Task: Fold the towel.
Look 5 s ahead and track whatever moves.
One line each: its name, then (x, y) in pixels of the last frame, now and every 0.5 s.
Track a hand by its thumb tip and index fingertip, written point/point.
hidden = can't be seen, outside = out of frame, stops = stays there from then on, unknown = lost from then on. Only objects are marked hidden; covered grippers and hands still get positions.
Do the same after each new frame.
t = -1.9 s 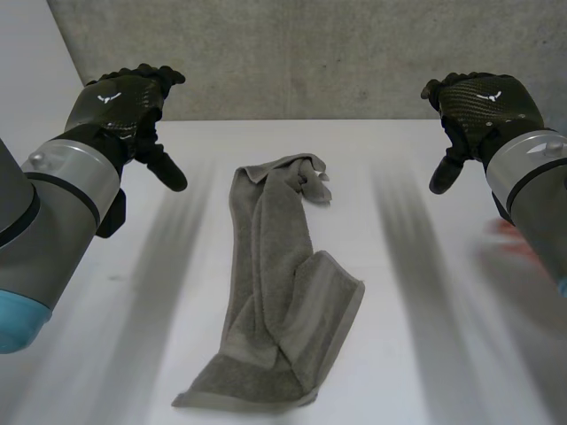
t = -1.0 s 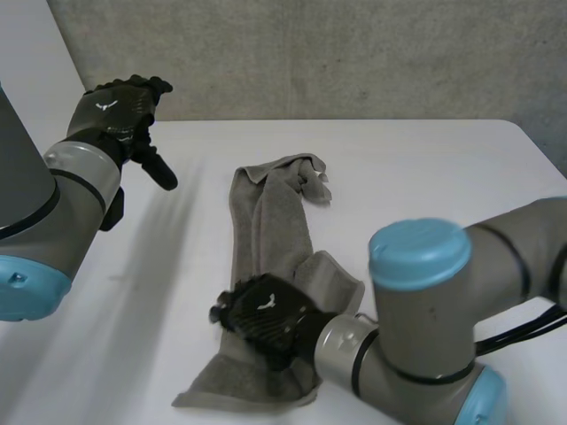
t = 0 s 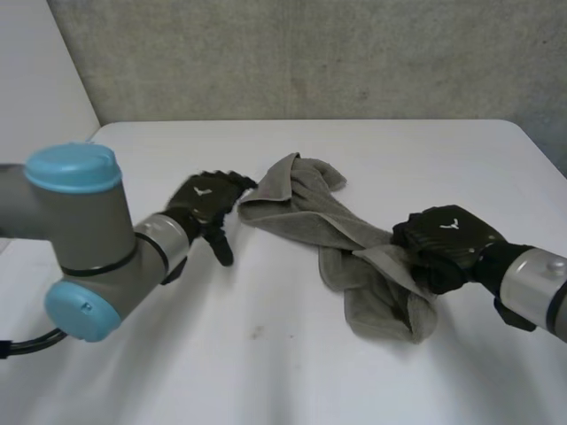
gray towel: (346, 248) (347, 250) (338, 216) (328, 183) (281, 210) (269, 200) (289, 220) (299, 243) (297, 243) (296, 242) (293, 238)
left robot hand: (228, 262)/(255, 185) (271, 255)/(300, 203) (235, 186)/(260, 146) (198, 116)/(220, 89) (192, 126)/(207, 110) (181, 176)/(194, 160) (191, 236)/(204, 213) (199, 245)/(214, 221) (206, 239)/(222, 216) (210, 239)/(224, 216) (209, 243)/(223, 219)
right robot hand: (423, 280)/(396, 243) (429, 285)/(403, 250) (428, 213)/(407, 169) (427, 140)/(412, 89) (388, 147)/(366, 110) (372, 157)/(349, 130) (402, 223)/(357, 178) (411, 256)/(377, 174) (400, 303)/(367, 234) (379, 370)/(347, 291) (393, 350)/(367, 277)

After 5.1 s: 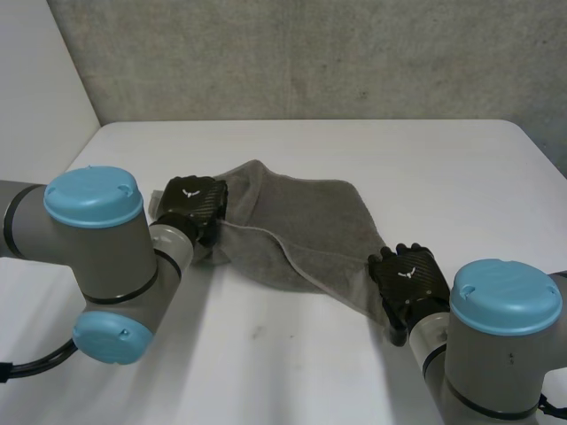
gray towel: (292, 237) (286, 233) (288, 227) (284, 229) (288, 229) (293, 228) (298, 228) (305, 230) (307, 231) (307, 233) (306, 217)
left robot hand: (209, 243)/(222, 220) (209, 248)/(222, 224) (208, 252)/(222, 228) (212, 257)/(226, 231) (212, 259)/(227, 232) (212, 261)/(228, 231) (212, 263)/(228, 230) (190, 264)/(211, 210) (177, 250)/(195, 210) (175, 244)/(192, 215) (143, 201)/(161, 180)
right robot hand: (398, 342)/(373, 270) (379, 319)/(348, 255) (423, 280)/(401, 227) (412, 312)/(389, 246) (414, 299)/(392, 237) (423, 271)/(403, 219) (432, 242)/(414, 200) (459, 258)/(440, 219) (464, 262)/(445, 225) (463, 266)/(443, 228) (484, 223)/(465, 186)

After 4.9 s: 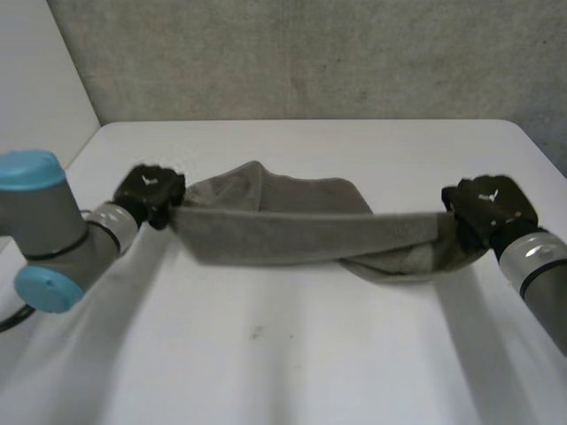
gray towel: (308, 227) (297, 177) (306, 232) (295, 202) (285, 205) (297, 214) stops
left robot hand: (161, 224)/(178, 204) (69, 111)/(95, 87) (140, 161)/(157, 146) (154, 188)/(169, 171) (149, 247)/(164, 230) (148, 261)/(166, 230) (160, 280)/(185, 228) (151, 274)/(174, 228) (150, 250)/(167, 221) (151, 274)/(176, 235) (149, 282)/(175, 239)
right robot hand: (468, 248)/(448, 209) (547, 126)/(530, 94) (463, 166)/(440, 142) (438, 199)/(414, 169) (431, 258)/(404, 222) (473, 260)/(447, 218) (470, 265)/(444, 222) (468, 268)/(441, 225) (466, 270)/(439, 228) stops

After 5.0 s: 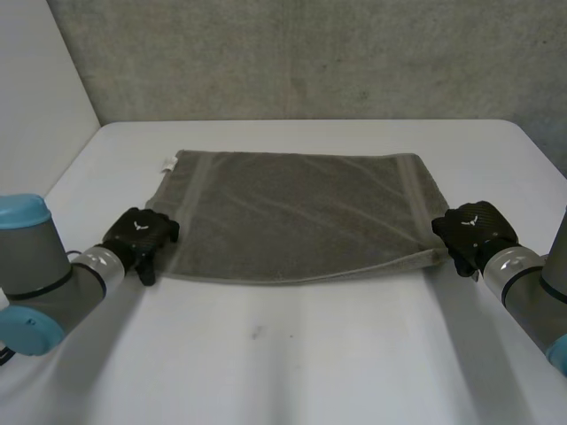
gray towel: (297, 216) (297, 213) (297, 215) (301, 249) (306, 255) (307, 238) (307, 231) (307, 232) (307, 232) (312, 232) (319, 231)
left robot hand: (149, 282)/(175, 239) (152, 251)/(169, 223) (149, 264)/(167, 249) (120, 304)/(139, 285) (125, 278)/(144, 260) (155, 219)/(169, 204) (176, 199)/(193, 157) (175, 200)/(197, 135) (174, 230)/(194, 156) (173, 245)/(191, 167) (172, 250)/(190, 170)
right robot hand: (465, 273)/(438, 231) (464, 274)/(437, 232) (464, 274)/(437, 232) (503, 330)/(458, 283) (495, 292)/(454, 252) (456, 224)/(431, 195) (442, 193)/(420, 155) (455, 174)/(427, 118) (461, 252)/(438, 198) (426, 266)/(404, 217) (363, 237)/(340, 196)

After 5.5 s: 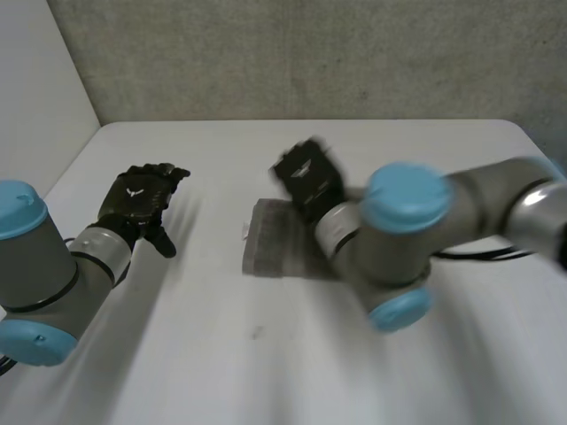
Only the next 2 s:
left robot hand: (171, 254)/(188, 174) (227, 245)/(250, 165) (252, 249)/(275, 172) (233, 261)/(248, 186) (219, 256)/(230, 176)
right robot hand: (299, 208)/(276, 174) (369, 256)/(348, 202) (420, 270)/(400, 214) (429, 257)/(410, 212) (421, 276)/(401, 227)

